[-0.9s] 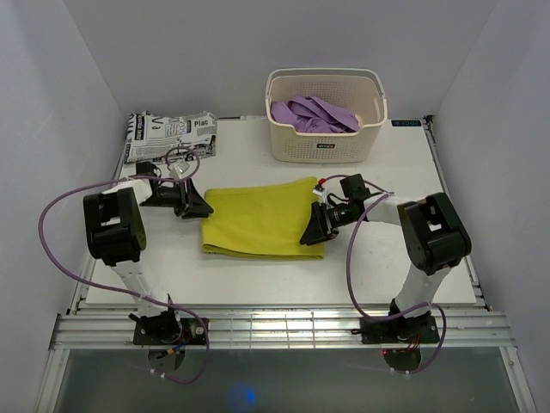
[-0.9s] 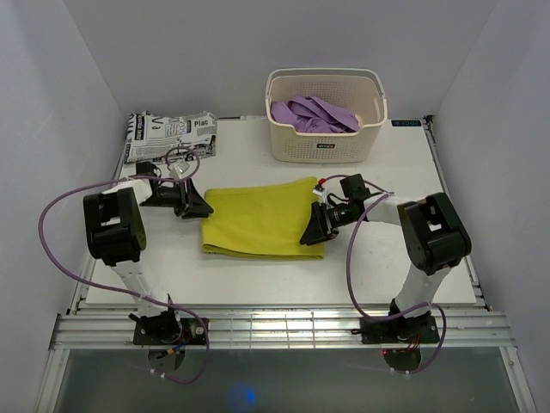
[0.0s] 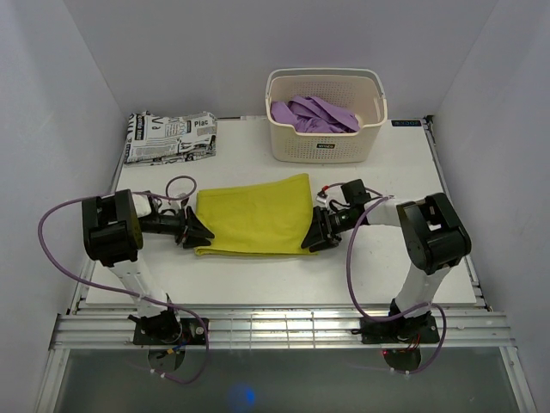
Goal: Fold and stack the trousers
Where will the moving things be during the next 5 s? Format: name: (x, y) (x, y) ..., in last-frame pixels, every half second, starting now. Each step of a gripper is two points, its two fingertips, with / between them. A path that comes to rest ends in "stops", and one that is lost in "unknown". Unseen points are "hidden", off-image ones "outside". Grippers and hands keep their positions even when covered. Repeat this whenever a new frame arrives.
yellow folded trousers: (255, 218) (236, 211) (234, 209) (234, 209) (235, 209) (235, 209) (235, 209) (232, 210) (215, 198) (193, 165) (167, 116)
robot's left gripper: (210, 243)/(214, 236) (173, 222)/(185, 213) (166, 245)/(183, 227) (176, 249)/(192, 233) (188, 234)/(190, 233) (189, 231)/(189, 231) (188, 232)/(189, 231) (184, 233)/(186, 231) (169, 215)/(171, 214) (143, 175)/(145, 174) (118, 136)/(120, 136)
robot's right gripper: (301, 246)/(309, 250) (275, 236)/(290, 234) (297, 215)/(319, 214) (294, 225)/(316, 228) (276, 221)/(298, 223) (269, 220)/(290, 224) (273, 233)/(295, 240) (272, 241)/(276, 242) (260, 223)/(262, 223) (239, 183)/(242, 182) (207, 137)/(210, 135)

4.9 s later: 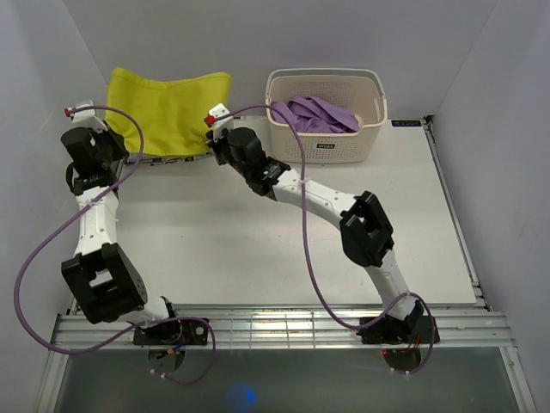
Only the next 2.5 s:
yellow folded trousers: (167, 115) (167, 126) (172, 127) (165, 133) stops
robot's left gripper: (119, 137)/(121, 136) (123, 145)/(125, 144) (129, 148)/(130, 147) (111, 157)/(128, 144) (103, 169)/(124, 155) (122, 164)/(150, 162)
robot's right gripper: (211, 140)/(213, 138) (210, 144)/(212, 143) (209, 145)/(218, 138) (230, 129)/(252, 118) (239, 101)/(265, 86) (335, 150)/(364, 134)

